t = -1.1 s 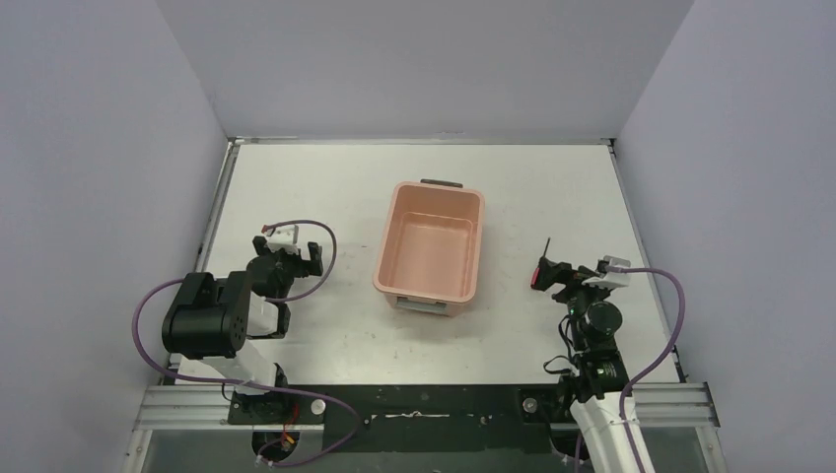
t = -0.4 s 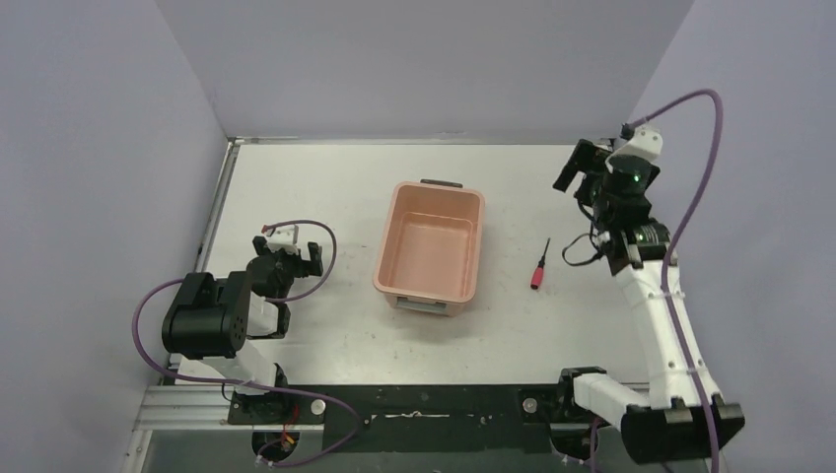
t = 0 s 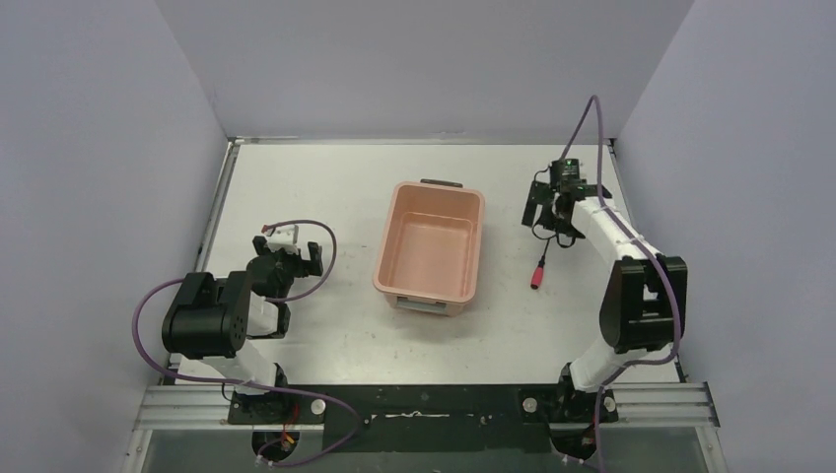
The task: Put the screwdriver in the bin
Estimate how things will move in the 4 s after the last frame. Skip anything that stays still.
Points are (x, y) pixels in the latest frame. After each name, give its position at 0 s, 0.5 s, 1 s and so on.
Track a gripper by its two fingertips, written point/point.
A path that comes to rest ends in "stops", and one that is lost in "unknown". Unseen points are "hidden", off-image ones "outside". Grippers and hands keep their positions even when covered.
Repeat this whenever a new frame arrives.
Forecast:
red-handled screwdriver: (539, 265) (538, 265) (561, 219) (454, 200) (428, 251) (434, 268) stops
right gripper: (526, 223)/(577, 234) (533, 262)/(544, 265) (556, 219)/(567, 221) (450, 208)/(461, 208) (423, 253)/(435, 251) (423, 263)/(448, 261) (421, 239)/(477, 237) (519, 209)/(580, 220) (541, 272)/(597, 284)

